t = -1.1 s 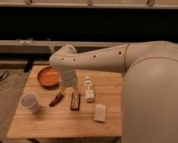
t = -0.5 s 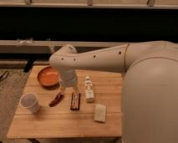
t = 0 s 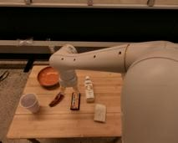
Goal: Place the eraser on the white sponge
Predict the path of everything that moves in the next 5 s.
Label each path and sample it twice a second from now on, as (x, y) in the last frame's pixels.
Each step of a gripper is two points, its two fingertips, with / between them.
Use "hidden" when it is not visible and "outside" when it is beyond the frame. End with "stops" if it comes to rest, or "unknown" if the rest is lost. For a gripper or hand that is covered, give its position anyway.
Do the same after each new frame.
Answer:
black and orange eraser: (75, 101) (75, 101) (75, 101) (75, 101) (75, 101) (75, 101) (75, 101) (75, 101) (75, 101) (74, 101) (78, 105)
robot's right gripper: (62, 94)/(80, 92) (62, 94)/(80, 92) (62, 94)/(80, 92) (63, 92)/(80, 90) (63, 95)/(79, 94) (64, 99)/(80, 98) (68, 100)/(82, 99) (68, 103)/(82, 102) (73, 103)/(78, 102) (72, 100)/(73, 100) (77, 105)/(78, 105)

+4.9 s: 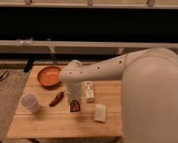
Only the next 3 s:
black and orange eraser: (75, 103) (88, 110) (98, 112) (100, 112) stops
robot's right gripper: (75, 104)/(76, 103) (88, 110)/(89, 110) (98, 111)/(99, 111) (95, 112)/(105, 113) (91, 110)/(110, 113) (91, 109)/(110, 112) (90, 108)/(109, 112)

